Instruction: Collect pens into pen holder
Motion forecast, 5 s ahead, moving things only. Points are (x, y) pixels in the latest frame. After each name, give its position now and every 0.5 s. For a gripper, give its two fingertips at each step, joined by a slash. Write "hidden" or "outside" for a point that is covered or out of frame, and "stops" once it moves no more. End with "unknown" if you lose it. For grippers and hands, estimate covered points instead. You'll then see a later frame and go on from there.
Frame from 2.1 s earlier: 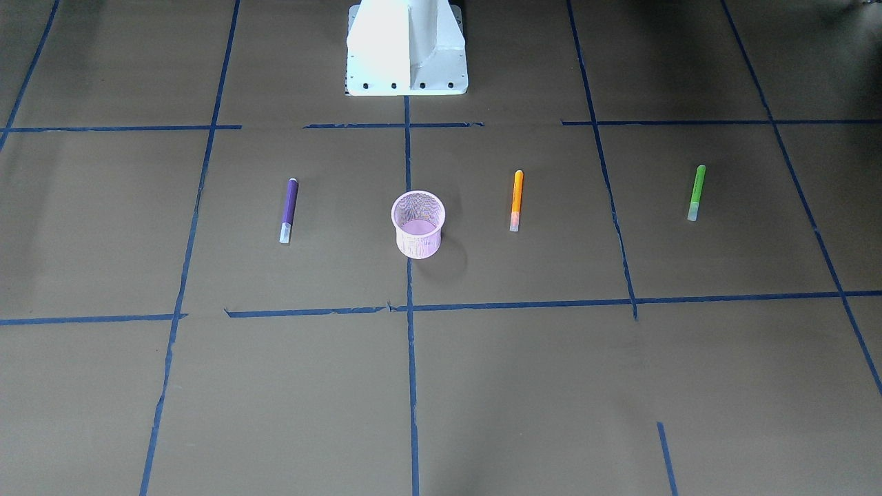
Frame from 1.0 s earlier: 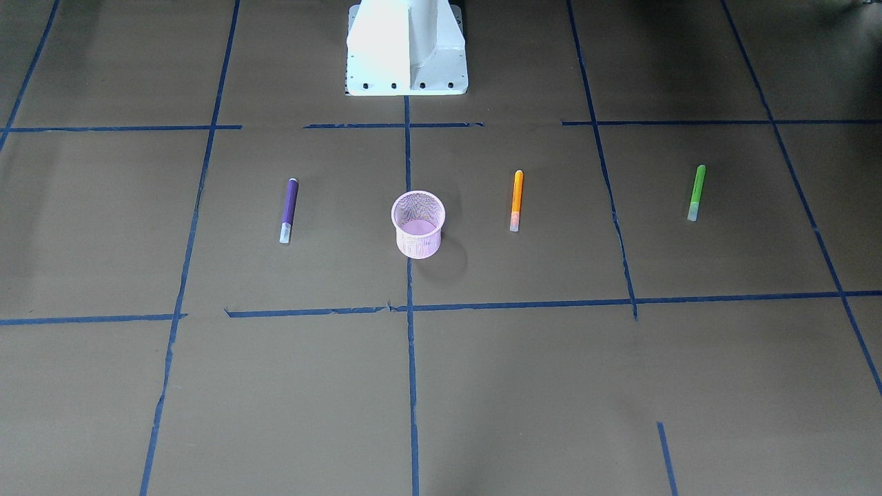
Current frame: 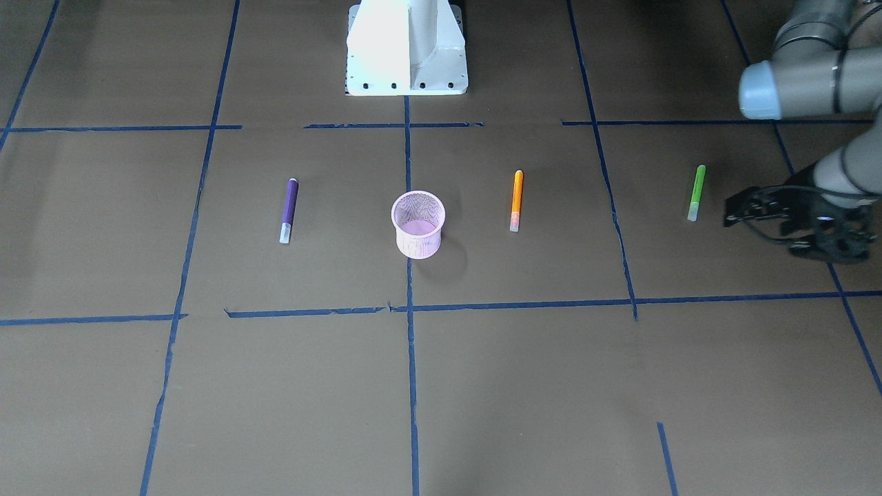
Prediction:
robot's left gripper: (773, 232)/(721, 224) (736, 236)/(686, 225) (736, 237)/(686, 226) (738, 245)/(688, 234) (744, 263)/(699, 250) (744, 249)/(699, 234) (749, 223)/(705, 208) (733, 212)/(690, 197) (718, 208)/(675, 194) (716, 208)/(675, 194) (706, 208)/(678, 198)

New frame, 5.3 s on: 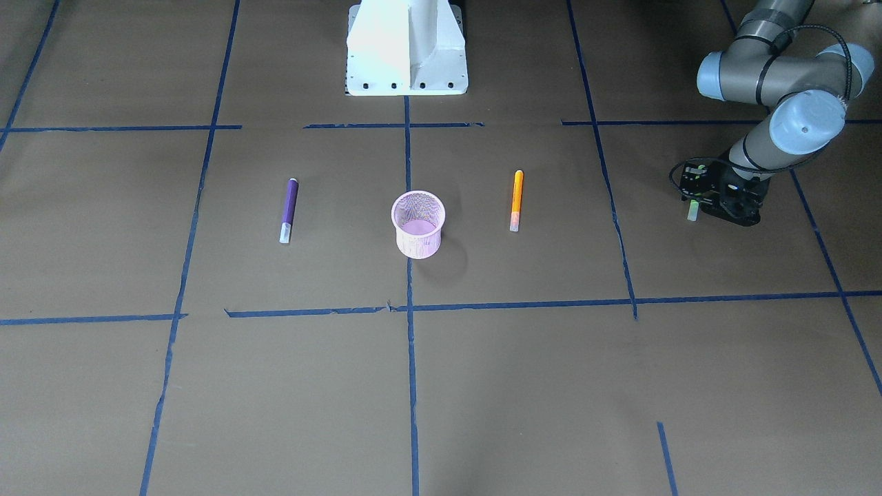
green highlighter pen: (696, 193) (696, 193) (695, 192) (693, 190) (691, 188) (647, 192) (597, 198) (544, 202) (488, 203) (432, 204) (420, 214)
robot's left gripper: (703, 207)/(680, 199) (699, 206)/(684, 201) (696, 205)/(687, 202) (694, 205)/(686, 202) (689, 198)/(681, 195) (663, 210)/(654, 206) (598, 219)/(589, 213) (535, 218)/(526, 211) (452, 240)/(444, 232) (410, 218)/(403, 210) (411, 226)/(404, 219)

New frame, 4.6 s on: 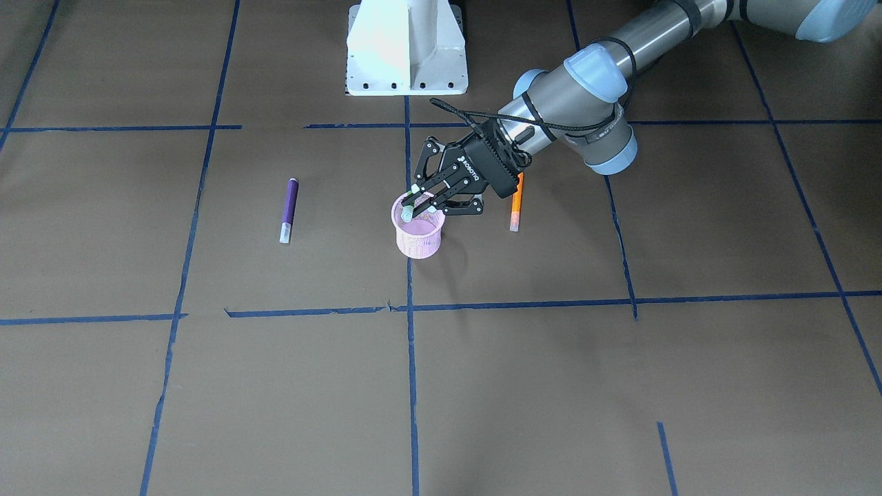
green highlighter pen: (416, 204) (422, 217) (421, 220) stops
robot's left gripper: (407, 216)/(400, 208) (414, 233)/(407, 225) (420, 242)/(412, 233) (438, 252)/(403, 213) (463, 272)/(422, 235) (556, 299)/(507, 273) (628, 298)/(580, 283) (617, 293)/(568, 282) (613, 291)/(564, 280) (591, 279)/(543, 271) (559, 259)/(511, 251)

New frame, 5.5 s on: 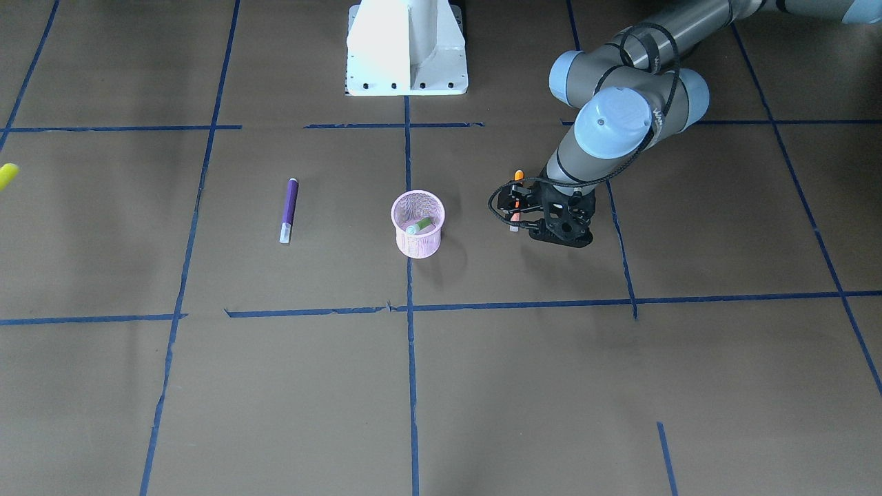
yellow highlighter pen: (3, 179) (119, 176) (235, 172) (351, 168) (393, 163) (408, 180) (421, 200) (432, 218) (425, 217) (418, 216) (416, 221)
robot's left gripper: (553, 231)/(506, 222) (552, 220)/(506, 209) (552, 218)/(507, 206) (549, 214)/(505, 203) stops
robot's right gripper: outside (166, 214)/(155, 220) (323, 186)/(312, 193) (385, 163)/(374, 171) (405, 165)/(394, 172) (425, 201)/(415, 207) (435, 234)/(425, 240) (443, 220)/(434, 225) (438, 214)/(429, 220) (438, 215)/(421, 224) (443, 209)/(396, 235)

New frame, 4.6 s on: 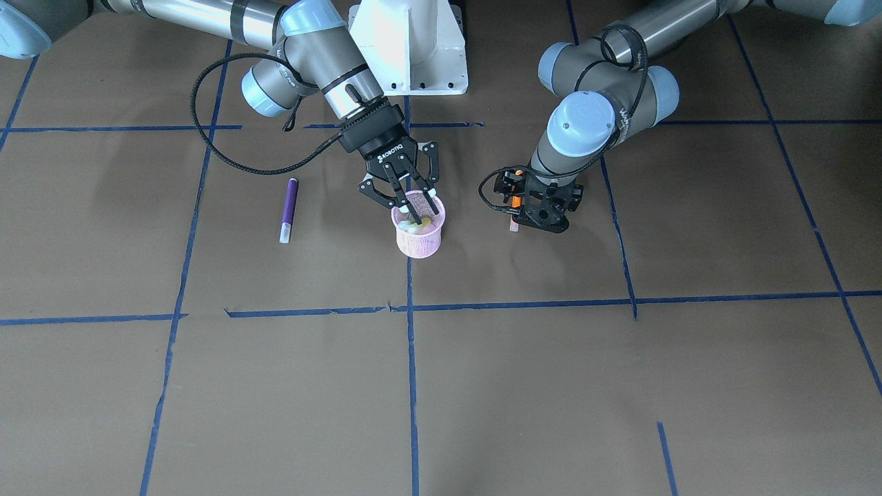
orange highlighter pen: (517, 200) (517, 200) (517, 200) (519, 201) (521, 201) (522, 202) (524, 202) (525, 202) (515, 202) (484, 203) (449, 200)
robot's left gripper: (548, 213)/(504, 202) (547, 213)/(504, 202) (543, 213)/(503, 203) (534, 212)/(509, 206) (529, 212)/(513, 207) (525, 211)/(517, 209) (527, 213)/(519, 210) (534, 212)/(525, 209) (522, 211)/(512, 207) (491, 212)/(481, 206) (453, 209)/(443, 203)
robot's right gripper: (440, 213)/(416, 227) (440, 213)/(389, 241) (418, 230)/(363, 259) (412, 233)/(356, 262) (412, 233)/(356, 263) (411, 233)/(355, 263) (380, 249)/(323, 276) (337, 242)/(280, 260) (312, 218)/(257, 227) (310, 206)/(258, 212) (298, 208)/(249, 213)

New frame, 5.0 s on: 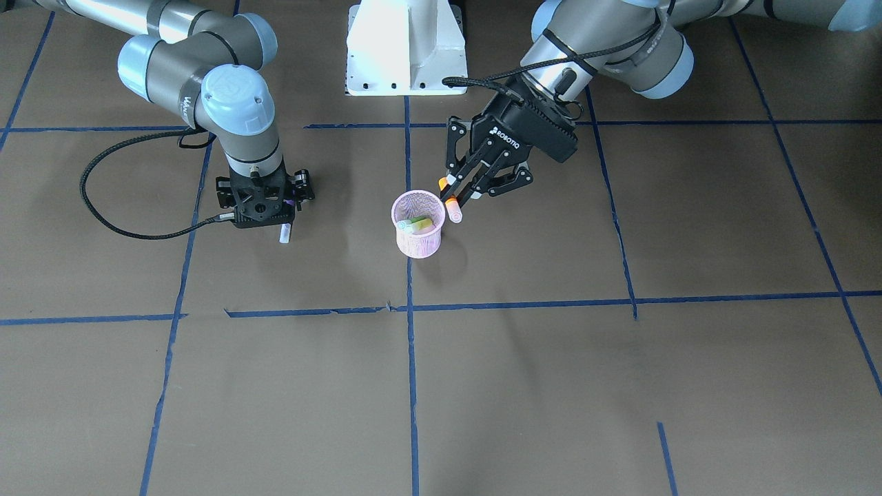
orange highlighter pen: (449, 200) (439, 200) (429, 201) (430, 212) (438, 231) (439, 230) (439, 227) (437, 224) (429, 218) (420, 212) (415, 208)
robot's left gripper: (453, 209)/(444, 203) (439, 204)/(429, 197) (424, 209)/(414, 202) (427, 221)/(418, 214) (441, 244)/(434, 237) (438, 239)/(431, 232) (442, 238)/(434, 232) (436, 233)/(429, 226) (436, 233)/(419, 217) (448, 233)/(411, 196) (451, 222)/(406, 186)
robot's right gripper: (298, 208)/(248, 213) (313, 207)/(265, 210) stops

